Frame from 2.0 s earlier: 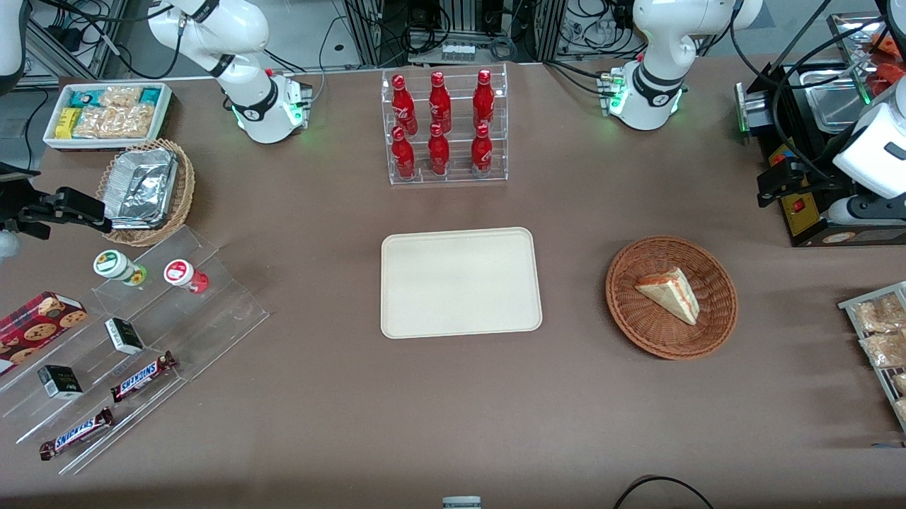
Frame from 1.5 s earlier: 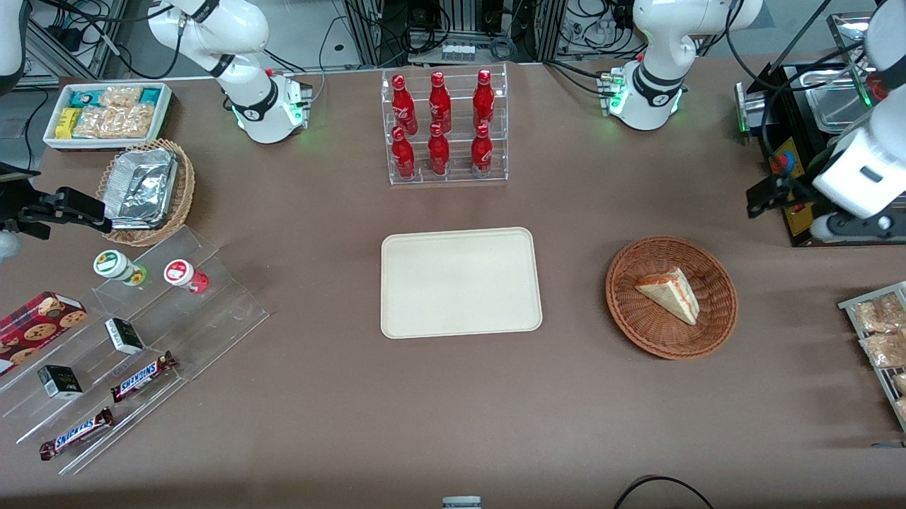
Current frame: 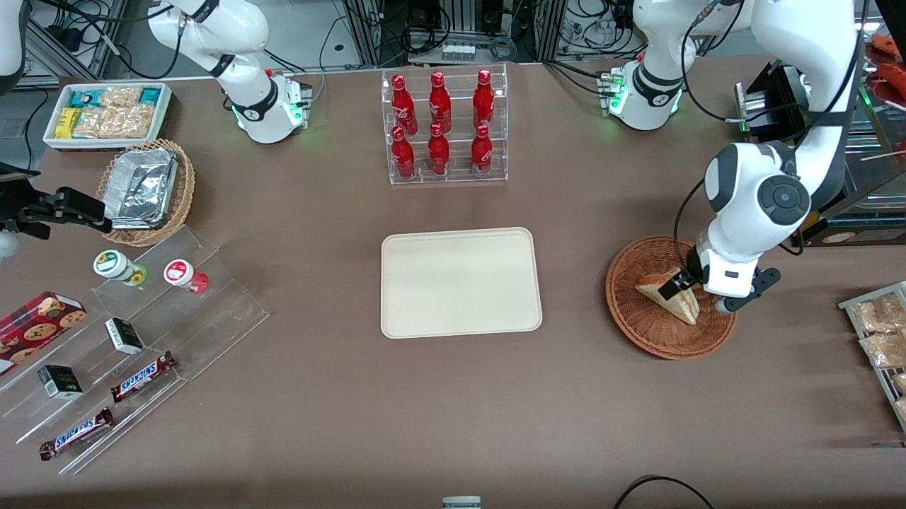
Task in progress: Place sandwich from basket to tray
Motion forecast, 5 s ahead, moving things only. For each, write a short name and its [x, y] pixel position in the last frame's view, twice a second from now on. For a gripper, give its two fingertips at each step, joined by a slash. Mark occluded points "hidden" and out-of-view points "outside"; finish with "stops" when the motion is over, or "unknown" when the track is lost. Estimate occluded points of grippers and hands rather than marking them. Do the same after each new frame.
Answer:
triangular sandwich: [671, 294] [671, 294] [671, 295] [673, 299] [677, 291] [623, 280] [546, 276] [486, 277] [459, 279] stops
gripper: [665, 295]/[696, 274] [660, 293]/[690, 272] [659, 291]/[685, 272] [669, 290]/[679, 283] [678, 276]/[684, 273] [623, 258]/[631, 255] [539, 245]/[546, 244] [476, 252]/[483, 251] [457, 257]/[463, 257] [452, 263]/[458, 263] [452, 266]/[459, 266]

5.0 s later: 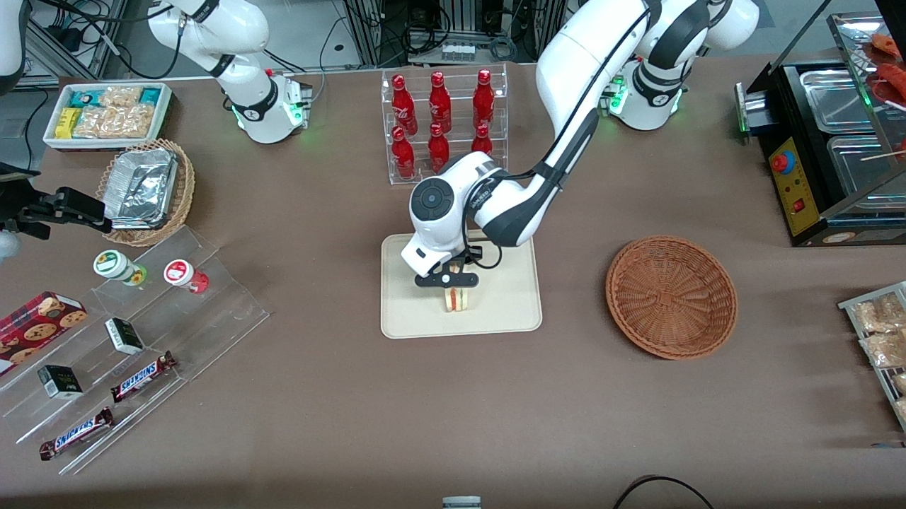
gripper: [453, 265]/[459, 265] [440, 268]/[469, 268] [430, 262]/[470, 260] [434, 248]/[478, 240] [500, 243]/[549, 225] [569, 236]/[619, 214] [651, 213]/[706, 196] [713, 198]/[771, 189] [755, 189]/[814, 186] [757, 187]/[816, 186] [762, 186]/[822, 185]

